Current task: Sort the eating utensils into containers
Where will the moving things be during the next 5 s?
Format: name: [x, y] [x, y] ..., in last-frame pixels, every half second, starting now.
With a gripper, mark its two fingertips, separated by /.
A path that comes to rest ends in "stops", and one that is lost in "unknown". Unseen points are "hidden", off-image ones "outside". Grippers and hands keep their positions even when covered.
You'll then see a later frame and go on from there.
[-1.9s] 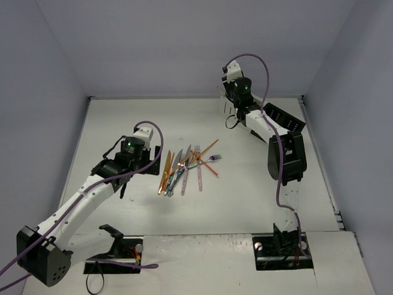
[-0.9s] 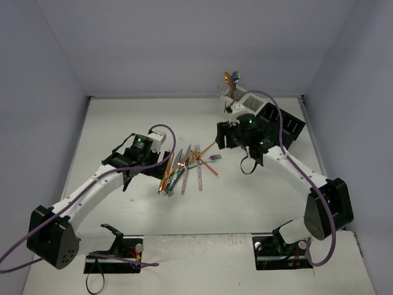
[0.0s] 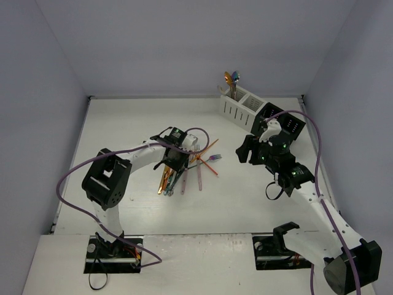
light orange chopstick: [179, 166] [182, 147] [202, 137] [209, 135] [215, 133] [255, 95] [257, 100] [252, 103] stops
robot's left gripper: [177, 169]/[179, 170] [180, 155]/[181, 155] [199, 145]/[199, 145] [206, 145]/[206, 145] [198, 142]/[206, 147] [153, 153]/[173, 157] [144, 165]/[164, 167] [146, 168]/[166, 170] [156, 175]/[163, 176] [163, 174]/[166, 175] [165, 175]/[167, 176]
robot's right gripper: [238, 151]/[250, 150] [232, 149]/[244, 149] [213, 128]/[226, 127] [207, 128]/[212, 128] [213, 123]/[213, 123] [263, 74]/[263, 74] [261, 80]/[261, 80] [250, 96]/[256, 96] [266, 93]/[280, 94] [268, 116]/[282, 118] [268, 125]/[283, 127]

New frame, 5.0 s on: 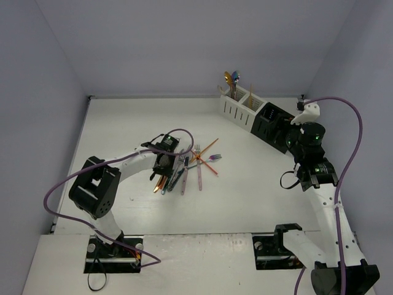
red-orange chopstick: [169, 171] [170, 172] [173, 166] [178, 142] [191, 136] [198, 131] [212, 120] [250, 88] [251, 96] [251, 102] hidden
robot's left gripper: [165, 175]/[167, 176] [169, 179]/[171, 179] [168, 178]/[168, 178] [174, 152]/[174, 152] [194, 143]/[194, 143] [195, 142]/[195, 142] [181, 139]/[194, 145] [149, 158]/[168, 162] [143, 168]/[162, 172] [143, 169]/[161, 173] [137, 165]/[156, 170]
robot's right gripper: [268, 126]/[283, 127] [268, 128]/[282, 129] [266, 128]/[281, 130] [238, 125]/[255, 123] [198, 124]/[213, 118] [198, 124]/[199, 124] [209, 112]/[209, 112] [252, 77]/[252, 77] [254, 84]/[254, 84] [251, 93]/[259, 94] [225, 110]/[238, 113]

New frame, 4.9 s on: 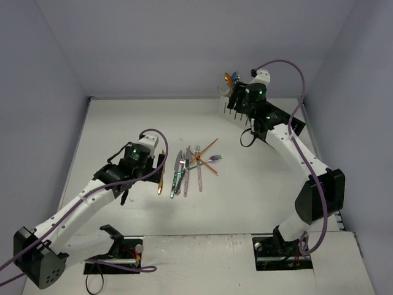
light orange chopstick: [204, 151] [204, 151] [204, 151] [206, 151] [212, 129] [234, 92] hidden hidden hidden [251, 103] [251, 103]
robot's left gripper: [139, 166]/[158, 171] [129, 164]/[150, 167] [129, 164]/[149, 167] [129, 164]/[149, 168] [129, 164]/[149, 168] [127, 163]/[147, 167] stops
robot's right gripper: [232, 99]/[244, 102] [216, 141]/[226, 145] [209, 144]/[216, 146] [210, 146]/[211, 146] [210, 135]/[210, 135] [246, 78]/[246, 78] [257, 77]/[257, 77] [261, 79]/[261, 79] [257, 88]/[257, 88] [254, 95]/[259, 95] [250, 84]/[263, 83]

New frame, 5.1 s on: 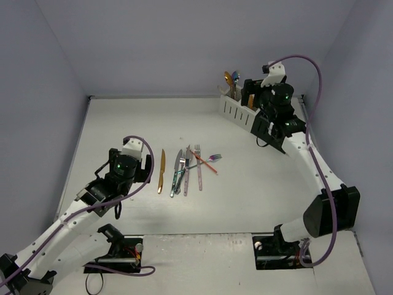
red-orange chopstick: [204, 162] [204, 162] [204, 162] [204, 161] [203, 161] [203, 159] [221, 124] [242, 86] [252, 82] [249, 90] [249, 100]
robot's right gripper: [242, 91]/[263, 88] [212, 140]/[224, 135] [202, 158]/[207, 153] [197, 157]/[200, 154] [195, 158]/[197, 156] [196, 156]/[196, 156] [206, 121]/[206, 121] [240, 80]/[240, 80] [256, 70]/[256, 70] [251, 83]/[251, 83] [250, 95]/[251, 95]

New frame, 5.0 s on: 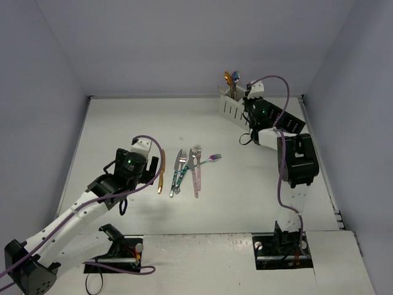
gold knife: [161, 171] [161, 171] [161, 171] [161, 171] [161, 171] [161, 168] [164, 157] [175, 152] [190, 143] [214, 129] [239, 114]
robot's left gripper: [128, 165]/[149, 170] [131, 166]/[151, 171] [149, 162]/[167, 167] [153, 176]/[163, 177] [158, 176]/[163, 176] [160, 175]/[161, 175] [161, 162]/[162, 162] [173, 153]/[173, 153] [181, 154]/[182, 154] [182, 154]/[183, 154] [167, 155]/[184, 159]
robot's right gripper: [250, 95]/[251, 95] [259, 80]/[271, 80] [262, 110]/[286, 113] [260, 134]/[282, 138] [261, 140]/[283, 144] [251, 144]/[271, 146] [215, 147]/[233, 145] [186, 149]/[200, 145] [179, 140]/[190, 138] [182, 140]/[182, 140] [208, 126]/[208, 126]

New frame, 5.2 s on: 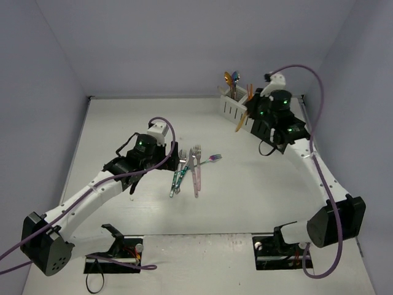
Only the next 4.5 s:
gold knife: [249, 108] [258, 106] [267, 104] [272, 104] stops
teal-handled knife: [176, 173] [176, 173] [176, 173] [176, 173] [176, 173] [176, 173] [175, 173] [170, 170] [170, 158] [186, 144]
robot's left gripper: [159, 155]/[178, 159] [150, 168]/[170, 170] [152, 172]/[171, 174] [155, 174]/[174, 176] [156, 177]/[174, 178] [164, 176]/[174, 176] [170, 176]/[176, 176] [172, 175]/[173, 175] [166, 157]/[167, 157] [184, 148]/[185, 149]
robot's right gripper: [247, 104]/[247, 104] [289, 82]/[289, 82] [274, 98]/[274, 98] [264, 103]/[270, 104] [277, 90]/[297, 93] [282, 109]/[303, 116] [273, 126]/[293, 132] [270, 128]/[290, 134] [230, 132]/[249, 131] [198, 130]/[214, 129]

